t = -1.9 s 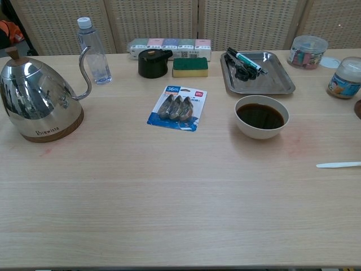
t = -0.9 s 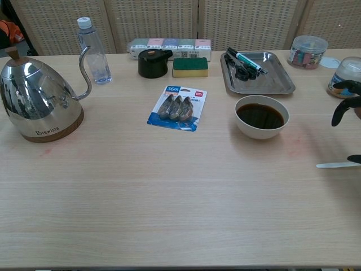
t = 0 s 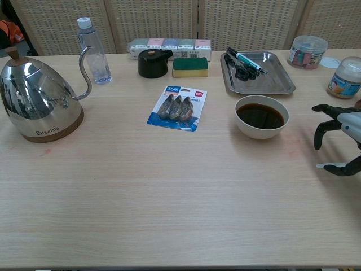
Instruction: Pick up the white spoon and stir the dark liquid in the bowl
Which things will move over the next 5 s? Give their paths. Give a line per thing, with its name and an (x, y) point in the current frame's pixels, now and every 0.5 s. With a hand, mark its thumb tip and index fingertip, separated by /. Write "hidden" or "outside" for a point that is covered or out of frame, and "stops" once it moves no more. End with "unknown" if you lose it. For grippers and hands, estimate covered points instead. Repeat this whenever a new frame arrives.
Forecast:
white plastic spoon: (351, 164) (351, 164) (351, 164) (352, 165) (354, 163) (355, 144) (334, 98) (289, 75) (256, 92) (242, 108) (245, 109)
five-fingered robot hand: (324, 167)/(317, 148) (324, 167)/(318, 151) (328, 169)/(321, 155) (330, 171)/(325, 161) (331, 168)/(329, 162) (333, 145)/(331, 138) (315, 93)/(313, 86) (274, 64)/(272, 58) (241, 82)/(239, 77) (226, 99)/(225, 94) (230, 100)/(230, 96)

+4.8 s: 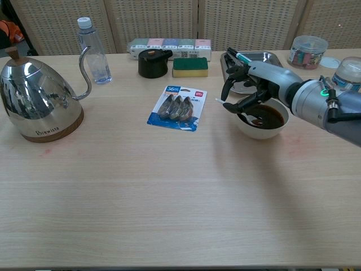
white plastic spoon: (241, 112) (250, 104) (253, 109) (249, 104) (261, 101) (257, 104) (248, 101) (258, 98) (267, 102) (246, 100) (266, 92)
five-fingered robot hand: (224, 104)/(223, 100) (240, 93)/(240, 89) (241, 97)/(240, 92) (236, 92)/(236, 87) (253, 87)/(254, 82) (254, 90)/(254, 85) (244, 87)/(244, 82) (254, 83)/(254, 79) (264, 86)/(264, 81) (240, 83)/(241, 79) (261, 75)/(261, 71)

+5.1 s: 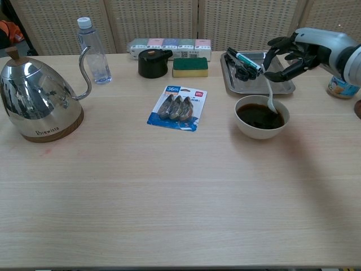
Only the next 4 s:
white plastic spoon: (270, 90) (271, 101) (263, 98) (271, 96) (268, 102) (260, 98) (253, 109) (246, 114) (246, 114)
five-fingered robot hand: (265, 73)/(264, 69) (268, 85)/(267, 80) (259, 81)/(258, 77) (268, 79)/(267, 75) (267, 86)/(266, 82) (257, 81)/(257, 77) (268, 84)/(261, 64) (299, 86)/(294, 24) outside

